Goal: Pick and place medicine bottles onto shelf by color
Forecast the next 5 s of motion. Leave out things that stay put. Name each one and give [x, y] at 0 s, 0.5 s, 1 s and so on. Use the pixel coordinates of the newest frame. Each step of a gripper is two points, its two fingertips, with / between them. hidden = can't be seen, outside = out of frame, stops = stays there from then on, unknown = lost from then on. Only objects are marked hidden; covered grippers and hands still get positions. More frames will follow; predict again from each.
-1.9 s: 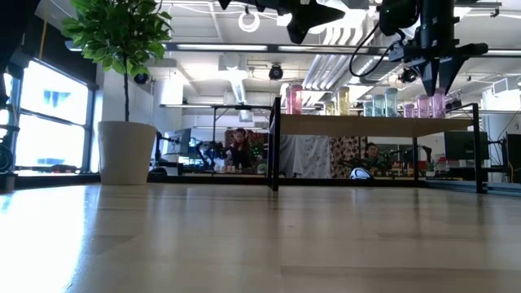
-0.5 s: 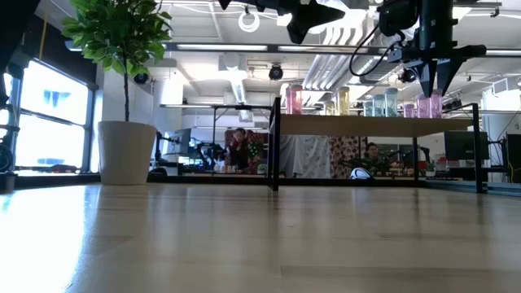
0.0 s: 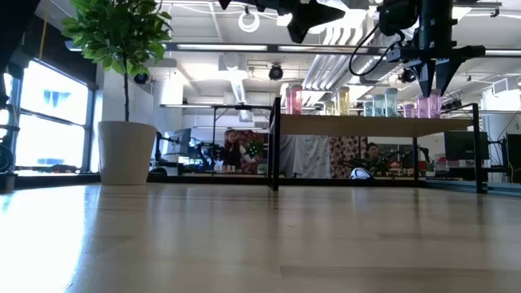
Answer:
robot's left gripper: [343, 17]/outside [343, 17]/outside [343, 18]/outside [340, 10]/outside stops
robot's right gripper: [428, 99]/[439, 98] [428, 99]/[440, 98] [424, 95]/[439, 94] [409, 70]/[423, 71] [412, 76]/[427, 76] [414, 93]/[429, 92] [412, 98]/[427, 97] [415, 101]/[429, 100] stops

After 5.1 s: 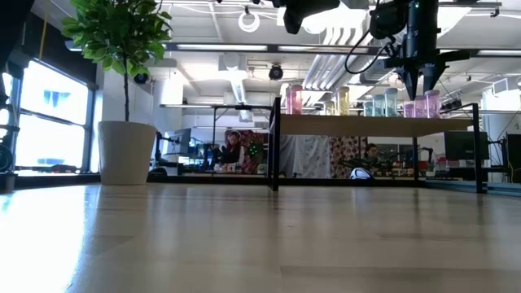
robot's left gripper: [337, 7]/outside [337, 7]/outside [337, 7]/outside [336, 0]/outside outside outside outside [208, 17]/outside [160, 41]/[150, 18] [151, 82]/[141, 64] [151, 87]/[140, 69]
robot's right gripper: [414, 102]/[425, 101] [414, 102]/[425, 101] [414, 102]/[426, 100] [412, 102]/[424, 100] [409, 89]/[421, 89] [397, 61]/[408, 63] [364, 35]/[372, 41] [347, 29]/[354, 38] [355, 1]/[360, 12] outside/[370, 8] [395, 18]/[391, 36]

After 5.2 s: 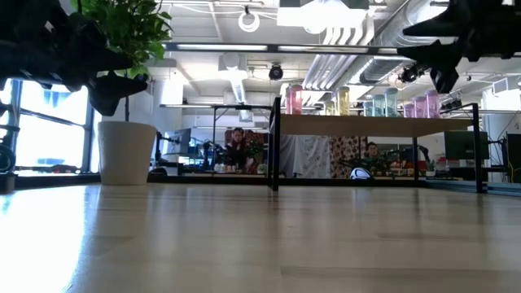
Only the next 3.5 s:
robot's right gripper: [401, 32]/[396, 49] [415, 54]/[408, 71] [417, 80]/[411, 96] stops

